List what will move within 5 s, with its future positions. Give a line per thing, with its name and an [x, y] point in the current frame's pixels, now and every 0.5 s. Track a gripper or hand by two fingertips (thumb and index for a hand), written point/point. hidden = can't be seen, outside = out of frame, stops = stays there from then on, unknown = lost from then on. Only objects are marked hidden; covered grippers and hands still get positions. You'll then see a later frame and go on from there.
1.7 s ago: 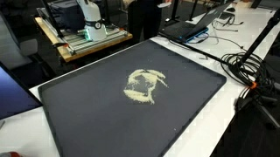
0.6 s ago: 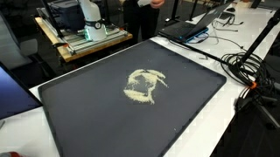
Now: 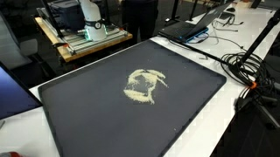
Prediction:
white scraper with markers: hidden hidden hidden hidden hidden hidden [148, 1] [152, 2] [160, 9] [168, 21] [174, 26]
gripper: outside outside outside outside outside outside outside outside [159, 14]/[159, 14] [163, 26]/[163, 27] [169, 31]/[170, 31]

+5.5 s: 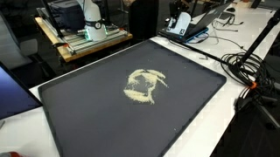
white scraper with markers: [179, 24] [184, 27] [180, 41] [172, 54] [165, 61] [148, 75] [129, 84] [116, 80] [108, 71] [107, 65] [109, 62]
human hand on the right: outside outside [140, 1]/[136, 3] outside outside [165, 5]/[166, 9] [165, 4]/[165, 8] [165, 5]/[165, 9] stops
gripper: [173, 28]/[174, 28] [179, 29]/[180, 29] [174, 46]/[174, 46] [169, 53]/[170, 53] [160, 62]/[160, 62] [144, 74]/[145, 74] [131, 80]/[132, 80] [116, 80]/[116, 80] [114, 68]/[115, 68] [110, 63]/[111, 63] [114, 60]/[115, 60]

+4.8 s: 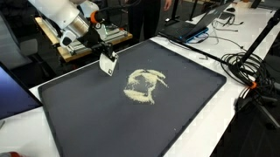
white scraper with markers: [108, 63] [111, 61] [111, 62] [111, 62] [110, 60] [110, 53] [113, 44] [126, 28] [142, 20] [149, 19] [150, 19]
gripper: [113, 61]/[113, 61] [115, 59]/[116, 59] [116, 60]/[116, 60] [117, 60]/[117, 60] [117, 58]/[117, 58] [117, 55]/[117, 55] [120, 44]/[120, 44] [132, 32]/[132, 31] [143, 27]/[144, 27] [149, 26]/[149, 26] [147, 26]/[147, 26]

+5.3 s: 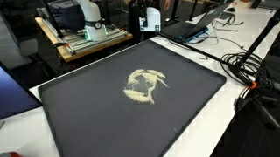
white scraper with markers: [150, 20] [161, 21] [166, 32] [167, 43] [166, 51] [166, 58] [165, 64] [164, 69] [163, 73] [159, 75] [157, 77]
human hand on the right: [165, 6]/[165, 10] [163, 4]/[162, 8] [155, 3]/[153, 5] [146, 1]/[143, 3] outside outside outside outside outside outside outside
gripper: [146, 27]/[147, 27] [158, 26]/[159, 26] [163, 36]/[163, 36] [163, 49]/[164, 49] [164, 52]/[164, 52] [162, 60]/[162, 59] [161, 67]/[161, 67] [161, 70]/[161, 69] [158, 73]/[159, 73] [154, 76]/[154, 76] [150, 77]/[151, 77]

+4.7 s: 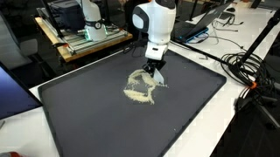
white scraper with markers: [157, 76] [156, 77] [154, 78] [154, 80] [153, 83] [151, 84] [148, 84] [150, 70] [152, 53] [154, 40] [156, 35]
gripper: [152, 77]/[152, 76] [150, 77]/[150, 77] [150, 78]/[151, 77] [150, 80]/[151, 80] [150, 81]/[151, 80] [147, 83]/[148, 83] [143, 84]/[144, 84] [147, 72]/[147, 72] [154, 54]/[155, 54] [149, 46]/[150, 45] [153, 43]/[153, 43]

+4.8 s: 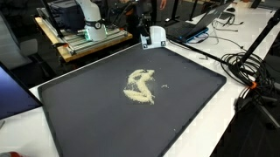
white scraper with markers: [154, 38] [159, 31] [163, 25] [163, 27] [163, 32] [165, 36] [165, 36] [165, 36] [166, 38] [165, 40] [165, 38]
human hand on the right: [161, 5]/[160, 10] [161, 6]/[161, 10] [163, 5]/[163, 9] [165, 5]/[165, 9] [167, 5]/[166, 9] outside outside outside outside outside outside
gripper: [150, 44]/[151, 44] [157, 37]/[157, 37] [161, 29]/[161, 29] [159, 30]/[159, 30] [161, 36]/[160, 36] [163, 40]/[163, 40] [160, 40]/[160, 40] [160, 40]/[160, 40] [162, 40]/[162, 40] [160, 45]/[160, 44] [159, 43]/[160, 43]

